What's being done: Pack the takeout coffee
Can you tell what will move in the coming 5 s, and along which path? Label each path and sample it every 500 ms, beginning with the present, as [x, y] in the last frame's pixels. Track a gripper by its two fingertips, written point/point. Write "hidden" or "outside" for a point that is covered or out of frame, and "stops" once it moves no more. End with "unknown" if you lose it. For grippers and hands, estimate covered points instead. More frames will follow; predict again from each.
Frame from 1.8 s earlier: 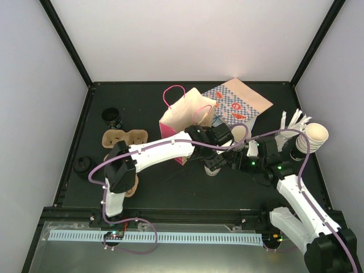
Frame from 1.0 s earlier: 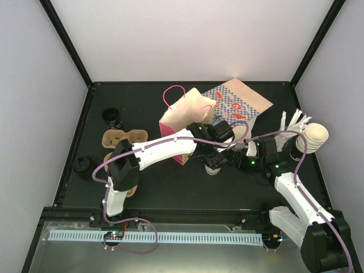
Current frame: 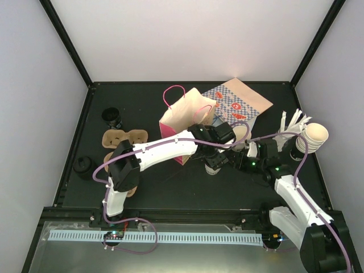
robot's right gripper: [225, 159]/[231, 162] [225, 159]/[232, 162] [226, 157]/[233, 159] [224, 162]/[231, 164] [224, 161]/[228, 163] [224, 157]/[227, 159] [221, 153]/[225, 155] [220, 153]/[223, 154] [221, 153]/[223, 154] [226, 157]/[231, 158] [225, 163]/[230, 165]

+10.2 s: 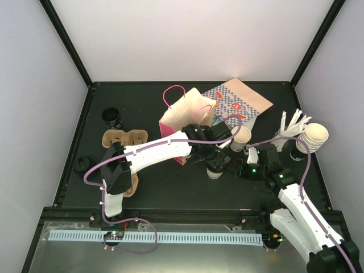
robot's left gripper: [208, 154]/[224, 167] [209, 156]/[224, 168] [210, 156]/[223, 167] [209, 156]/[222, 167] [209, 156]/[222, 166] [209, 155]/[223, 166] [208, 153]/[225, 167] [205, 148]/[223, 162] [194, 148]/[213, 161] [190, 148]/[209, 160] [187, 148]/[206, 159]
robot's right gripper: [226, 167]/[232, 169] [225, 166]/[231, 168] [225, 167]/[229, 168] [224, 167]/[227, 168] [224, 165]/[229, 167] [228, 157]/[236, 158] [230, 159]/[238, 160] [230, 158]/[239, 160] [229, 157]/[239, 157] [226, 156]/[236, 156] [223, 158]/[237, 157]

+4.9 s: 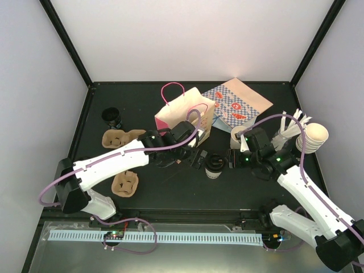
coffee cup with black lid: [214, 166] [214, 166] [214, 166] [214, 166] [214, 166] [209, 170] [204, 174] [199, 178] [197, 180] stops
robot's left gripper: [187, 149]/[206, 159] [186, 148]/[205, 158] [185, 150]/[199, 157] [186, 152]/[199, 158] [186, 153]/[199, 159] [187, 153]/[200, 159] [183, 159]/[195, 165] [177, 167]/[189, 172] [173, 172]/[185, 176] [171, 174]/[182, 177] [171, 175]/[182, 177]
robot's right gripper: [224, 158]/[236, 157] [219, 157]/[239, 156] [212, 160]/[231, 156] [208, 165]/[227, 159] [206, 165]/[224, 159] [206, 165]/[222, 158] [202, 170]/[214, 160] [196, 181]/[206, 169] [193, 184]/[203, 170] [193, 186]/[200, 169] [194, 189]/[198, 169]

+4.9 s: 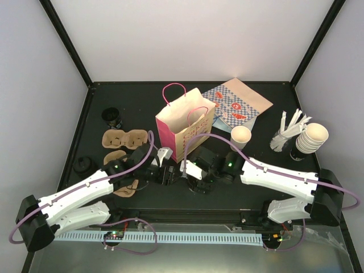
robot's left gripper: [171, 174]/[182, 176] [172, 174]/[182, 176] [173, 175]/[183, 177] [174, 176]/[181, 176] [175, 173]/[181, 172] [176, 173]/[182, 173] [179, 174]/[184, 173] [180, 175]/[185, 174] stops
robot's right gripper: [194, 189]/[198, 169] [195, 188]/[200, 164] [194, 177]/[206, 156] [186, 175]/[208, 164] [182, 177]/[204, 170] [183, 177]/[204, 172] [186, 176]/[206, 172] stops

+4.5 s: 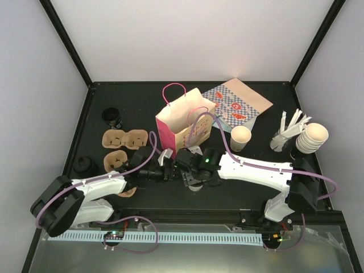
coffee cup with black lid: [195, 179] [197, 177] [200, 175] [202, 174] [208, 170] [214, 166] [223, 145] [237, 135] [239, 133] stops
robot's left gripper: [181, 176]/[186, 175] [182, 176]/[186, 175] [179, 176]/[184, 175] [171, 170]/[178, 170] [164, 163]/[172, 164] [154, 153]/[164, 154] [141, 126]/[155, 127] [141, 113]/[161, 117] [145, 105]/[164, 115] stops
robot's right gripper: [188, 177]/[204, 172] [188, 177]/[204, 172] [188, 177]/[204, 171] [193, 174]/[209, 168] [202, 170]/[218, 164] [207, 166]/[223, 161] [218, 145]/[236, 141] [234, 131]/[253, 128] [236, 126]/[256, 123] stops

